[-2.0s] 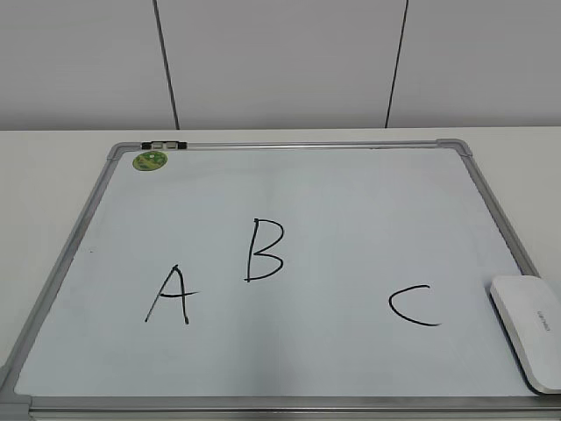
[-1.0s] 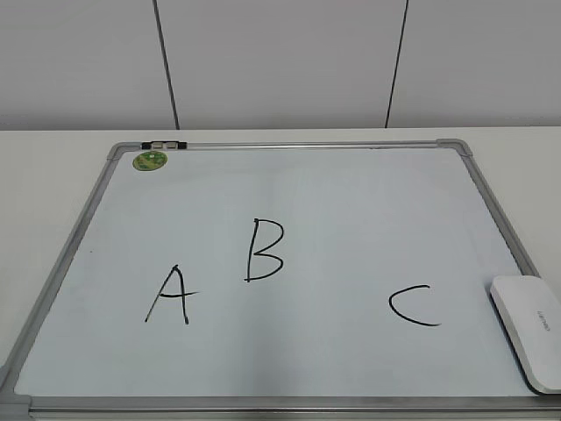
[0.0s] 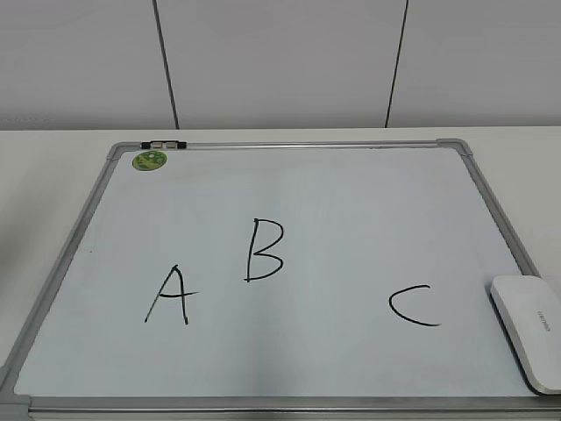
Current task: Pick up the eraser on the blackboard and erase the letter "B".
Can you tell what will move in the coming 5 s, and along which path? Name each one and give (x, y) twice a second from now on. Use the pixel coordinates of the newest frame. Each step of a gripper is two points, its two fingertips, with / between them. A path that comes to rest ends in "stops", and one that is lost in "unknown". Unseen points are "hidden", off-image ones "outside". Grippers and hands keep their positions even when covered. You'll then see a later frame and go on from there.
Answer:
robot's left gripper: outside (31, 189)/(78, 189) (76, 215)/(105, 215) (90, 223)/(114, 223) (93, 226)/(115, 225) (96, 229)/(112, 229) (97, 229)/(113, 229) (107, 232)/(109, 232) stops

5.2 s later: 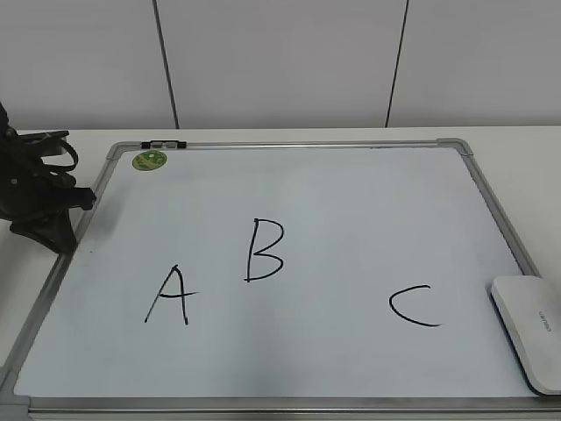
white board eraser: (535, 332) (535, 332) (535, 332) (535, 332) (535, 332) (535, 332) (535, 332) (535, 332) (535, 332) (537, 319) (510, 285)
robot's right gripper: outside outside (545, 339)/outside (521, 333)/outside (510, 323)/outside (513, 330)/outside (513, 329)/outside (511, 334)/outside (513, 334)/outside (515, 318)/outside (509, 296)/(559, 295)

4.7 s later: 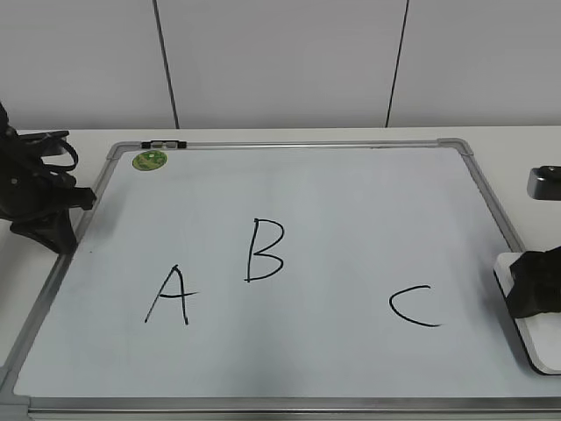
white board eraser: (538, 311) (487, 265) (411, 231) (318, 224) (301, 230) (301, 231) (266, 248) (238, 266) (262, 251) (286, 236) (327, 219)
robot's right gripper: (516, 312)/outside (498, 269)/(547, 268) (388, 229)/(428, 217) (291, 222)/(328, 207) (278, 231)/(312, 216) (282, 235)/(314, 219) (242, 260)/(274, 236) (210, 276)/(242, 248) (217, 270)/(250, 243) (267, 240)/(300, 222) (310, 222)/(342, 206)

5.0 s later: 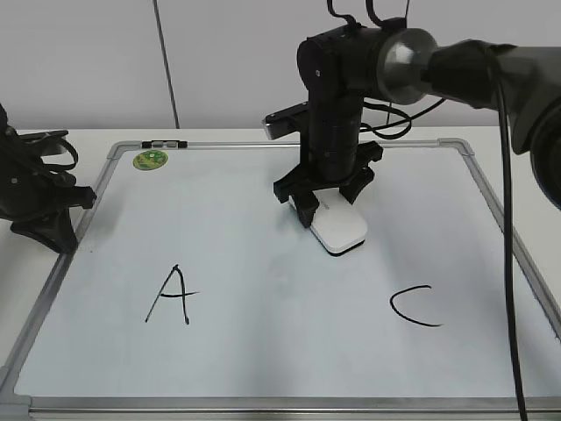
white board eraser: (327, 219) (299, 173) (367, 169) (434, 165) (505, 209) (520, 222) (511, 235) (503, 240) (498, 241) stops
robot's left gripper: (110, 232)/(111, 232) (110, 232)/(111, 232) (110, 232)/(111, 232) (110, 232)/(111, 232) (110, 232)/(111, 232) (110, 232)/(111, 232) (110, 232)/(111, 232) (110, 232)/(111, 232) (110, 232)/(111, 232) (110, 232)/(111, 232) (100, 202)/(125, 201)
robot's right gripper: (310, 222)/(342, 206) (276, 176)/(312, 165) (291, 139)/(329, 126) (383, 145)/(425, 130) (473, 203)/(522, 196) (492, 219)/(541, 216) (484, 234)/(529, 231) (477, 236)/(520, 232) (468, 238)/(513, 235) (466, 191)/(513, 188) (478, 162)/(525, 156)

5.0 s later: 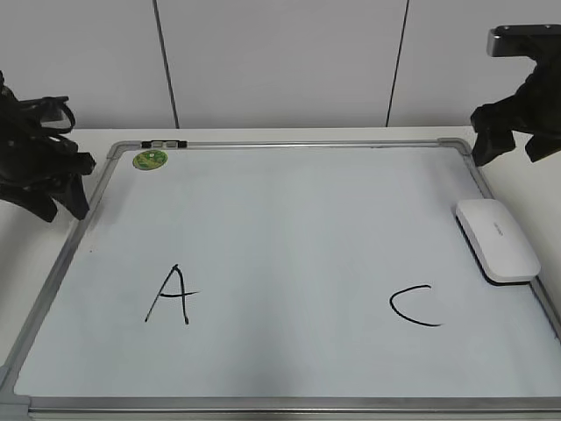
robot's left gripper: (100, 202)/(125, 201) (69, 136)/(99, 134) (47, 68)/(82, 66) (44, 1)/outside outside outside outside outside outside outside outside
robot's right gripper: (478, 162)/(525, 156) (511, 130)/outside (554, 94)/outside outside outside outside outside outside outside stops

